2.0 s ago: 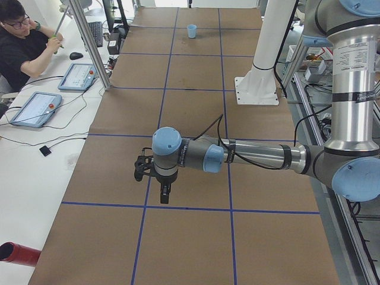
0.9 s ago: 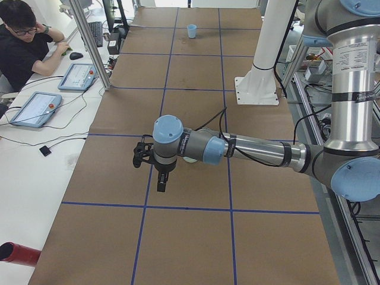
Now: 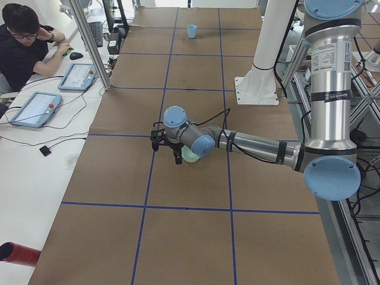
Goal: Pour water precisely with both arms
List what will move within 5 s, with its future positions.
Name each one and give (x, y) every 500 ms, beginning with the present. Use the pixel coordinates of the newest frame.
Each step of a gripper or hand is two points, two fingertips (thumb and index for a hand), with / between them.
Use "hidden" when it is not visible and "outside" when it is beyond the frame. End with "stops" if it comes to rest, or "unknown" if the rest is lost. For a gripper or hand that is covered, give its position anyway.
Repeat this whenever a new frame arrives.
light green bowl: (190, 154) (190, 154) (190, 153) (191, 152) (187, 133) (183, 108) (179, 83) (173, 82) (171, 85) stops
hand on the left: (37, 37)/(33, 32) (37, 38)/(32, 33) (35, 36)/(31, 31) (32, 35)/(29, 29) (31, 34)/(28, 28) (31, 34)/(28, 28) (31, 34)/(28, 28) (32, 34)/(28, 28) (33, 32)/(30, 25) (33, 30)/(31, 22) (34, 28)/(31, 20)
robot's left gripper: (177, 161)/(175, 145) (191, 162)/(189, 146) (198, 168)/(196, 153) (197, 162)/(197, 160) (188, 133)/(188, 132) (186, 84)/(186, 83) (182, 84)/(182, 83) (176, 88)/(176, 87) (175, 90)/(174, 90) (171, 88)/(167, 80) (169, 84)/(164, 74)

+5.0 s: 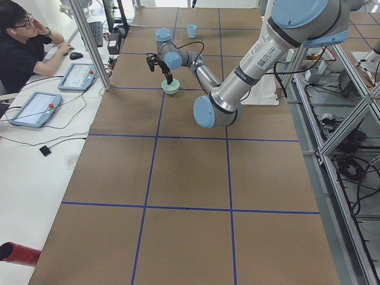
hand on the left: (34, 28)/(31, 20) (34, 27)/(31, 20) (34, 27)/(32, 20) (34, 27)/(32, 20) (34, 27)/(32, 20) (36, 26)/(34, 19) (51, 22)/(51, 17) (58, 21)/(60, 17) (54, 19)/(55, 15) (43, 13)/(42, 9) (31, 8)/(29, 2)
robot's left gripper: (169, 84)/(164, 74) (171, 83)/(167, 73) (172, 85)/(167, 74) (172, 87)/(168, 77) (172, 88)/(167, 78) (172, 90)/(168, 80) stops
robot's right gripper: (192, 6)/(194, 1) (198, 15)/(200, 9) (199, 24)/(202, 18) (198, 29)/(201, 22) (195, 32)/(198, 25) (194, 32)/(196, 25) (193, 33)/(195, 26) stops

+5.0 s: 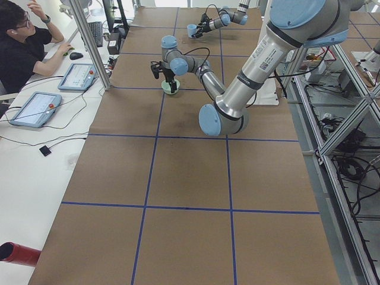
light blue cup: (192, 31) (192, 31) (192, 31) (190, 30) (188, 28) (186, 27) (177, 26) (166, 25) (161, 31) (162, 42) (167, 55)
hand on the left: (31, 8)/(28, 2) (31, 14)/(28, 9) (31, 20)/(28, 15) (32, 21)/(28, 16) (32, 22)/(28, 17) (33, 22)/(28, 17) (33, 23)/(28, 17) (33, 23)/(28, 17) (32, 24)/(28, 19) stops
robot's left gripper: (173, 93)/(168, 83) (173, 93)/(168, 83) (173, 93)/(168, 83) (173, 93)/(168, 83) (173, 93)/(168, 83) (173, 93)/(168, 83) (172, 91)/(168, 81) (172, 94)/(168, 83) (168, 106)/(166, 94) (160, 120)/(162, 108) (156, 132)/(159, 120)
robot's right gripper: (191, 35)/(193, 28) (190, 34)/(192, 27) (189, 33)/(191, 26) (188, 33)/(191, 26) (187, 33)/(190, 25) (184, 32)/(185, 26) (177, 27)/(177, 22) (166, 30)/(164, 25) (158, 36)/(155, 31) (162, 52)/(158, 46) (168, 62)/(163, 57)

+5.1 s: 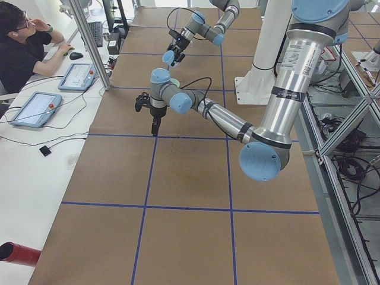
light blue cup: (169, 58) (170, 63) (171, 67) (173, 72) (172, 74) (174, 74) (176, 74) (173, 69) (171, 64) (173, 49) (176, 28)
robot's right gripper: (169, 64)/(164, 59) (174, 70)/(168, 64) (178, 74)/(172, 68) (176, 77)/(170, 71) (176, 78)/(170, 71) (178, 76)/(172, 70) (180, 75)/(173, 68) (178, 77)/(171, 70) (174, 75)/(169, 68) (172, 54)/(171, 48) (173, 30)/(175, 24)

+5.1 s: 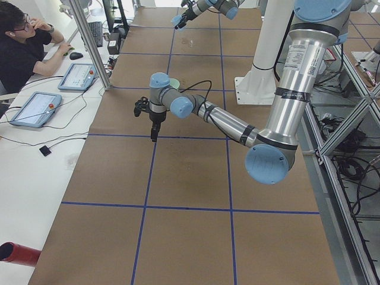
light blue cup: (178, 21) (183, 24) (189, 26) (194, 28) (195, 30) (196, 31) (196, 32) (196, 33) stops
hand on the left: (33, 26)/(29, 21) (35, 28)/(31, 22) (36, 30)/(33, 24) (37, 31)/(36, 25) (38, 30)/(37, 25) (38, 30)/(38, 25) (37, 31)/(37, 26) (37, 32)/(35, 27) stops
robot's right gripper: (175, 25)/(178, 20) (184, 24)/(186, 19) (189, 30)/(190, 25) (191, 33)/(192, 28) (192, 34)/(193, 29) (192, 34)/(193, 29) (193, 34)/(194, 28) (193, 34)/(194, 28) (193, 34)/(194, 27) (194, 32)/(194, 25) (195, 30)/(195, 23)

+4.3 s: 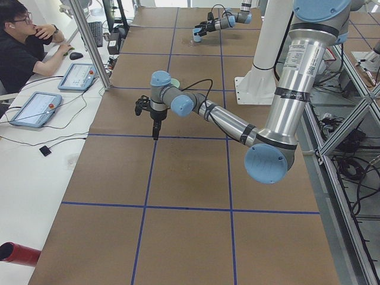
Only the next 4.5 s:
light green bowl: (170, 87) hidden hidden hidden (170, 87) (170, 87) (170, 87) (170, 87) (167, 86) (160, 84)
robot's left gripper: (156, 139)/(159, 127) (156, 139)/(159, 126) (156, 126)/(158, 113) (161, 108)/(162, 95) (165, 91)/(164, 79) (167, 92)/(166, 80) (172, 94)/(171, 82) (171, 95)/(170, 85) (170, 92)/(170, 90) (162, 86)/(162, 86)
robot's right gripper: (193, 33)/(194, 26) (195, 30)/(195, 23) (193, 28)/(193, 21) (189, 23)/(189, 16) (181, 15)/(181, 8) (178, 8)/(177, 1) (180, 6)/(179, 0) (182, 7)/(180, 2) stops

